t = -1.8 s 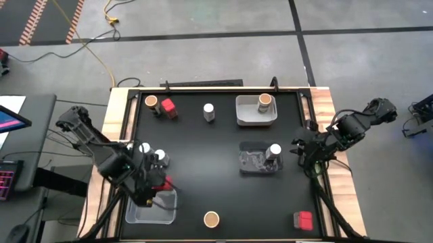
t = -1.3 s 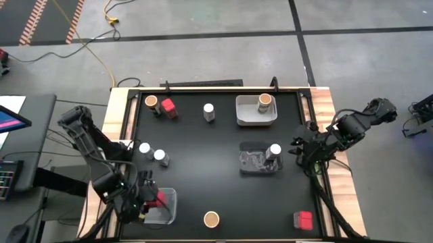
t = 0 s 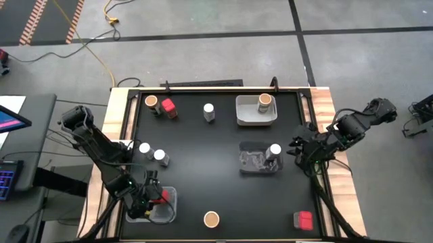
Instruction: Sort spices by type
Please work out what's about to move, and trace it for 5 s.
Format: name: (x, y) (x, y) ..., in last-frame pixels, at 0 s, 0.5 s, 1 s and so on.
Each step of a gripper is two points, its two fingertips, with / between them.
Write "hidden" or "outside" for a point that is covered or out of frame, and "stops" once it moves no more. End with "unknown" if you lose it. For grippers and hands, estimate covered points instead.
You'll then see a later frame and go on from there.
robot's left gripper: (162, 194)/(159, 206) (163, 193)/(160, 206) (163, 193)/(160, 207) (162, 193)/(159, 207) (161, 191)/(158, 205) (161, 189)/(160, 204) (162, 188)/(161, 202) (162, 188)/(161, 202) (159, 179)/(158, 194) (162, 139)/(165, 154) (173, 109)/(180, 123)
robot's right gripper: (287, 154)/(289, 146) (287, 154)/(289, 146) (287, 154)/(289, 146) (287, 154)/(289, 146) (287, 154)/(289, 146) (287, 154)/(289, 146) (287, 154)/(289, 146) (287, 154)/(289, 146) (282, 153)/(285, 146) (272, 159)/(276, 151) (262, 152)/(264, 147)

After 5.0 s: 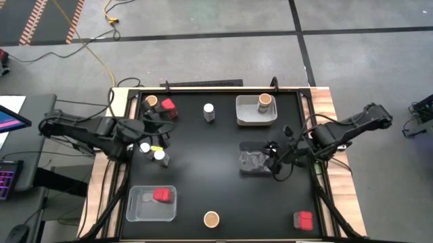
robot's left gripper: (173, 109)/(180, 123) (178, 111)/(186, 123) (183, 114)/(192, 128) (189, 121)/(198, 137) (192, 131)/(197, 148) (186, 137)/(191, 153) (183, 144)/(186, 160) (167, 147)/(168, 164) (164, 150)/(162, 167) (165, 152)/(160, 168) (165, 152)/(158, 168)
robot's right gripper: (262, 152)/(264, 147) (260, 147)/(262, 142) (260, 144)/(261, 138) (260, 143)/(262, 138) (260, 143)/(262, 138) (260, 143)/(262, 138) (254, 143)/(256, 137) stops

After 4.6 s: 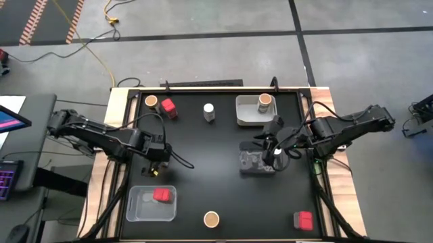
white-capped spice jar: (162, 158) (162, 158) (162, 158) (163, 158) (165, 158) (178, 154) (205, 143) (233, 133) (254, 137) (249, 139) (238, 139)
robot's left gripper: (165, 152)/(159, 168) (165, 152)/(158, 168) (167, 151)/(161, 167) (166, 152)/(162, 162) (165, 153)/(162, 162) (175, 147)/(174, 156) (198, 141)/(200, 150) (233, 126)/(235, 135) (253, 135)/(255, 144) (243, 135)/(244, 144) (230, 136)/(232, 145)
robot's right gripper: (252, 143)/(254, 137) (252, 142)/(254, 137) (252, 142)/(254, 137) (252, 142)/(254, 137) (252, 142)/(254, 137) (268, 133)/(269, 130) (282, 132)/(282, 129) (285, 135)/(285, 133) (288, 134)/(288, 132) (283, 134)/(283, 131) (256, 142)/(258, 131)

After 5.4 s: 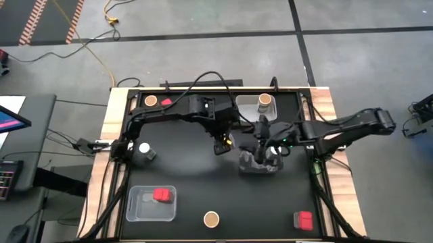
white-capped spice jar: (229, 140) (232, 139) (235, 139) (235, 139) (236, 139) (243, 135) (258, 125) (269, 118) (260, 120) (252, 122) (251, 124)
robot's left gripper: (226, 136)/(228, 145) (227, 135)/(229, 144) (233, 136)/(234, 145) (232, 135)/(233, 145) (233, 133)/(235, 143) (235, 127)/(237, 140) (249, 120)/(251, 134) (255, 124)/(257, 137) (232, 118)/(235, 128) (232, 115)/(235, 128) (240, 122)/(241, 135)
robot's right gripper: (239, 147)/(242, 131) (235, 149)/(237, 134) (233, 151)/(234, 137) (233, 150)/(234, 139) (234, 150)/(234, 139) (241, 145)/(242, 134) (257, 135)/(259, 125) (268, 130)/(270, 120) (261, 130)/(262, 120) (250, 133)/(251, 123) (246, 136)/(247, 125)

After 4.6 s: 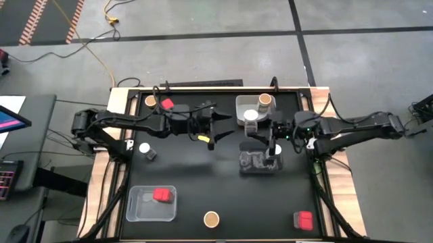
white-capped spice jar: (251, 122) (251, 125) (251, 127) (251, 127) (251, 127) (251, 127) (251, 126) (249, 125) (247, 126) (247, 130) (246, 131)
robot's left gripper: (233, 117)/(235, 131) (244, 124)/(245, 137) (248, 123)/(249, 136) (253, 124)/(254, 137) (253, 124)/(254, 135) (253, 123)/(254, 134) (253, 122)/(254, 133) (252, 120)/(253, 130) (250, 124)/(251, 133) (250, 126)/(251, 136) (249, 128)/(250, 138)
robot's right gripper: (248, 133)/(249, 123) (247, 136)/(247, 125) (249, 138)/(249, 127) (249, 138)/(249, 127) (249, 138)/(249, 126) (249, 138)/(249, 126) (249, 135)/(249, 124) (252, 137)/(254, 125) (262, 135)/(263, 122) (254, 125)/(255, 111) (250, 130)/(249, 115)

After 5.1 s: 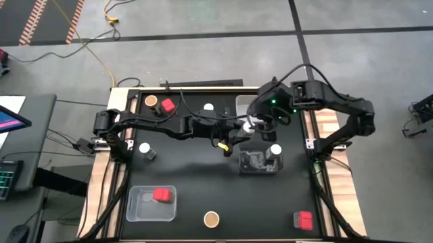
white-capped spice jar: (246, 132) (246, 132) (246, 132) (245, 133) (244, 134) (245, 132) (245, 132) (245, 132) (245, 132) (248, 131) (255, 128)
robot's right gripper: (249, 129)/(248, 114) (252, 126)/(252, 111) (255, 128)/(254, 114) (253, 129)/(253, 110) (245, 139)/(243, 121) (247, 136)/(245, 118) (246, 139)/(244, 122) (247, 138)/(245, 124) (246, 137)/(245, 126) (246, 137)/(245, 126) (251, 136)/(250, 125)

